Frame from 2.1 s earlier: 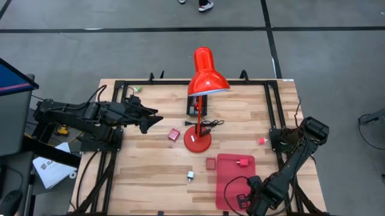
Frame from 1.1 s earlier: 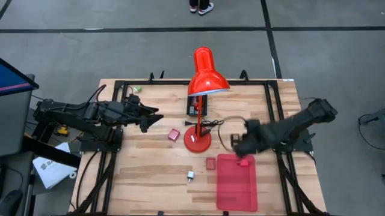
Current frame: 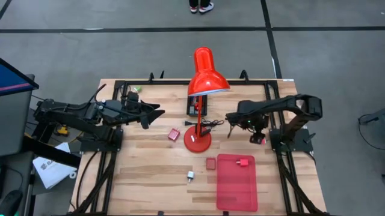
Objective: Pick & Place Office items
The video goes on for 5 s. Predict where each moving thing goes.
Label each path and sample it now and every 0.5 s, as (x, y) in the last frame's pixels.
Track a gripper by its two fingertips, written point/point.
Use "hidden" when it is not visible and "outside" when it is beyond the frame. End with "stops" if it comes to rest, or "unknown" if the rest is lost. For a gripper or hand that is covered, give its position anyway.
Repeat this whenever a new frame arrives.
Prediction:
small bright red charger: (262, 141) (262, 141) (262, 141) (262, 141) (262, 141) (253, 134) (243, 128) hidden hidden hidden hidden
robot's left gripper: (160, 105)/(165, 110) (160, 103)/(164, 108) (160, 102)/(164, 106) (160, 101)/(164, 105) (160, 101)/(164, 105) (160, 100)/(164, 105) (161, 102)/(165, 107) (163, 107)/(166, 114) (164, 113)/(166, 121) stops
robot's right gripper: (264, 136)/(267, 127) (265, 143)/(267, 134) (265, 146)/(267, 137) (260, 147)/(263, 138) (260, 143)/(262, 138) (253, 140)/(255, 136) (239, 138)/(241, 137) (239, 183)/(241, 180) (241, 204)/(243, 200) (244, 204)/(245, 199) (244, 205)/(247, 195)

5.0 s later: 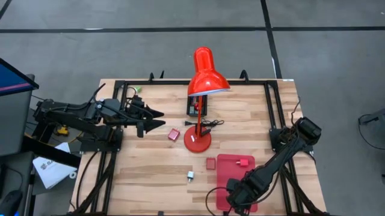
dark red square adapter: (211, 163) (211, 163) (211, 163) hidden (211, 163) (211, 163) (211, 163) (210, 163) (202, 162) (172, 159) (157, 169)
robot's left gripper: (164, 114)/(165, 122) (164, 114)/(165, 121) (163, 115)/(165, 123) (160, 118)/(163, 126) (171, 140)/(172, 149) (198, 159)/(197, 163) (206, 162)/(206, 162) (211, 163)/(211, 163) (202, 162)/(202, 162) (169, 156)/(169, 156) (156, 169)/(156, 169)
robot's right gripper: (244, 205)/(247, 195) (227, 183)/(233, 175) (202, 163)/(207, 156) (206, 167)/(211, 158) (219, 123)/(226, 117) (224, 121)/(231, 116) (226, 120)/(232, 115) (226, 119)/(232, 114) (226, 120)/(232, 116) (223, 121)/(229, 116) (223, 120)/(229, 115)

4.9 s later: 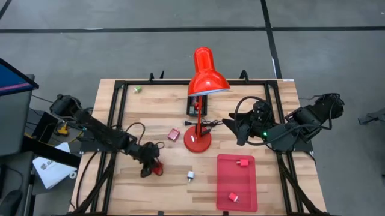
dark red square adapter: (157, 169) (156, 169) (155, 170) (155, 169) hidden (158, 163) (159, 163) (174, 157) (201, 153) (220, 159) (225, 160)
robot's left gripper: (157, 167)/(157, 167) (155, 165)/(155, 170) (151, 166)/(155, 173) (149, 173)/(158, 176) (152, 173)/(161, 175) (152, 163)/(161, 166) (153, 164)/(158, 167) (177, 160)/(178, 162) (204, 158)/(203, 161) (222, 163)/(221, 167) (226, 161)/(225, 165)
robot's right gripper: (223, 120)/(229, 115) (223, 119)/(229, 114) (225, 117)/(230, 113) (230, 115)/(235, 110) (240, 108)/(244, 103) (246, 103)/(249, 97) (241, 106)/(245, 101) stops

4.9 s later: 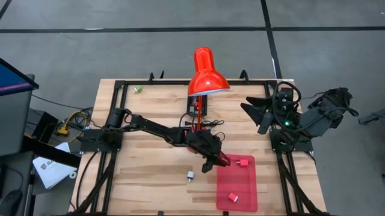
dark red square adapter: (224, 161) (225, 159) (206, 178) (194, 178) stops
small white charger: (191, 176) (191, 176) (191, 176) (185, 172) (185, 172) (185, 172) (185, 172) (185, 173) (186, 167) (201, 164) (218, 163)
robot's left gripper: (225, 162)/(225, 166) (228, 158)/(228, 164) (230, 157)/(229, 161) (211, 150)/(210, 155) (182, 168)/(176, 176) (186, 171)/(180, 180) (187, 171)/(181, 179) (185, 172)/(182, 177) (184, 166)/(182, 171) (201, 167)/(199, 172) (226, 164)/(225, 169)
robot's right gripper: (241, 104)/(246, 98) (241, 103)/(246, 98) (242, 104)/(247, 99) (243, 109)/(248, 103) (243, 109)/(248, 102) (241, 110)/(247, 104) (241, 114)/(246, 108) (246, 115)/(251, 109) stops

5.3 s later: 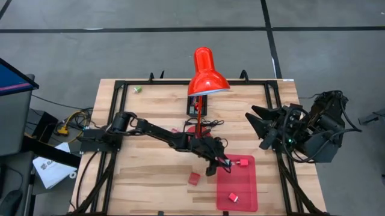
robot's left gripper: (228, 162)/(228, 166) (226, 158)/(226, 163) (226, 157)/(226, 163) (229, 150)/(229, 159) (179, 132)/(183, 140) (168, 130)/(175, 135) (171, 132)/(179, 137) (171, 133)/(178, 138) (169, 130)/(176, 136) (170, 129)/(178, 134) (168, 127)/(175, 132)

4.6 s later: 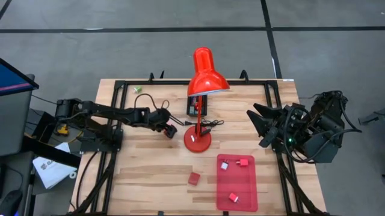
glossy red adapter: (169, 130) (169, 130) (169, 130) (171, 131) (171, 130) (172, 131) (171, 130) (174, 142) (178, 164) (193, 166) (210, 165)
robot's left gripper: (169, 126)/(176, 131) (168, 127)/(175, 132) (167, 128)/(175, 133) (165, 129)/(173, 135) (166, 128)/(174, 133) (169, 128)/(175, 137) (169, 126)/(173, 132) (173, 139)/(174, 145) (175, 164)/(173, 172) (209, 163)/(208, 171) (227, 161)/(226, 169)
robot's right gripper: (248, 111)/(254, 105) (248, 111)/(254, 105) (248, 111)/(254, 105) (248, 111)/(254, 105) (248, 111)/(254, 105) (248, 111)/(254, 105) (248, 110)/(254, 105) (248, 110)/(254, 104) (248, 110)/(254, 104) (244, 117)/(250, 110) (244, 119)/(250, 112)

